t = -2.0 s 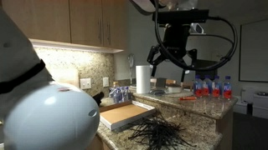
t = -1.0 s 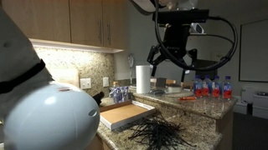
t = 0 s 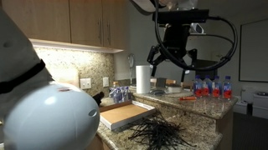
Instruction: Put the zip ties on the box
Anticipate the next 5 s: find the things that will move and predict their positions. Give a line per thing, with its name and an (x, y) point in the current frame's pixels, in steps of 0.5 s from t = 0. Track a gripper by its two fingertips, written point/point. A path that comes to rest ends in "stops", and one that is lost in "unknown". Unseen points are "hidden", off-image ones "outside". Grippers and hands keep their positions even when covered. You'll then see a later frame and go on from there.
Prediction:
gripper: (181, 82)/(155, 77) (183, 79)/(158, 75) (182, 72)/(163, 72) (180, 89)/(163, 89) (180, 88)/(163, 88) (175, 97)/(160, 96) (172, 112)/(158, 111) (171, 124)/(155, 124) (170, 126)/(155, 126) (168, 127)/(155, 127) (165, 128)/(159, 128)

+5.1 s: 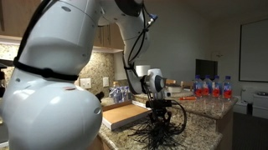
gripper: (164, 128)/(160, 128) (163, 128)/(161, 128) (165, 129)/(157, 129) (167, 130)/(153, 130) (164, 132)/(154, 131) (160, 133)/(158, 133) (163, 133)/(157, 132) (165, 129)/(153, 128) (162, 130)/(151, 128) (159, 130)/(154, 129) (156, 130)/(155, 130)

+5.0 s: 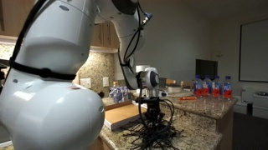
gripper: (156, 130)/(155, 130) (156, 124)/(155, 124) (155, 113)/(154, 113) (154, 106)/(152, 106) (165, 115)/(155, 115) (169, 124)/(155, 123) (169, 128)/(155, 127) (166, 128)/(155, 128) (162, 131)/(158, 131) (161, 131)/(160, 131) (161, 131)/(155, 131)

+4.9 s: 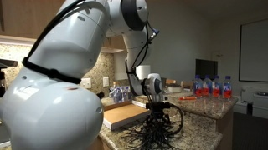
gripper: (162, 131)/(156, 131) (162, 128)/(150, 125) (165, 128)/(152, 126) (162, 129)/(150, 127) (160, 129)/(153, 128) (159, 130)/(153, 128) (162, 128)/(150, 125) (158, 127)/(148, 122) (159, 127)/(149, 122) (159, 130)/(148, 125) (161, 132)/(150, 126)

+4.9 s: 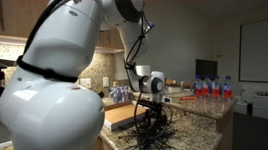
gripper: (161, 132)/(150, 126) (159, 131)/(151, 127) (157, 131)/(154, 130) (159, 131)/(152, 128) (160, 121)/(150, 117) (157, 116)/(151, 113) (155, 120)/(152, 119) (158, 128)/(149, 125) (159, 132)/(152, 129) (156, 131)/(154, 130) (155, 131)/(154, 130)

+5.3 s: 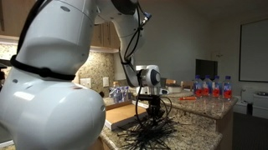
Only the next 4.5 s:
gripper: (156, 126)/(155, 126) (156, 116)/(155, 115) (154, 106)/(153, 106) (151, 99)/(150, 99) (151, 117)/(145, 116) (156, 127)/(144, 123) (157, 137)/(146, 132) (156, 136)/(148, 132) (153, 135)/(150, 134) (152, 136)/(151, 135)

